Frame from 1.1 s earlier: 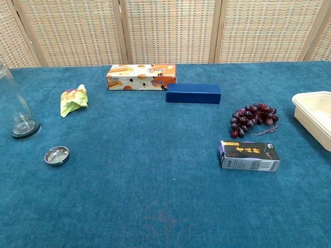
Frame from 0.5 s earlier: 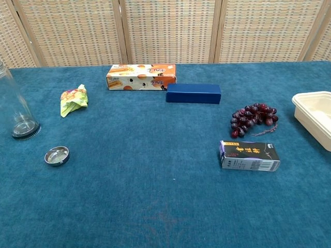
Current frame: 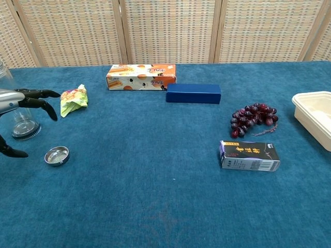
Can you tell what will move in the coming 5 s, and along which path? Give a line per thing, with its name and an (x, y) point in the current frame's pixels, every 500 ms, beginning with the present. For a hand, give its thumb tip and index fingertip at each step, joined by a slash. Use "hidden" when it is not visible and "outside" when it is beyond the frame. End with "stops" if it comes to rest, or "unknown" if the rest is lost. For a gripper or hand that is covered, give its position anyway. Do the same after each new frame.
small round metal tea strainer: (57, 156) (57, 156) (57, 156) (58, 154) (58, 154) (59, 150) (61, 116) (40, 46) hidden hidden hidden
left robot hand: (26, 155)/(55, 119) (39, 153)/(52, 136) (50, 153)/(58, 144) (54, 152)/(59, 147) (55, 152)/(58, 147) (57, 146)/(59, 143) (58, 111)/(60, 107) (36, 36)/(38, 32) outside outside outside

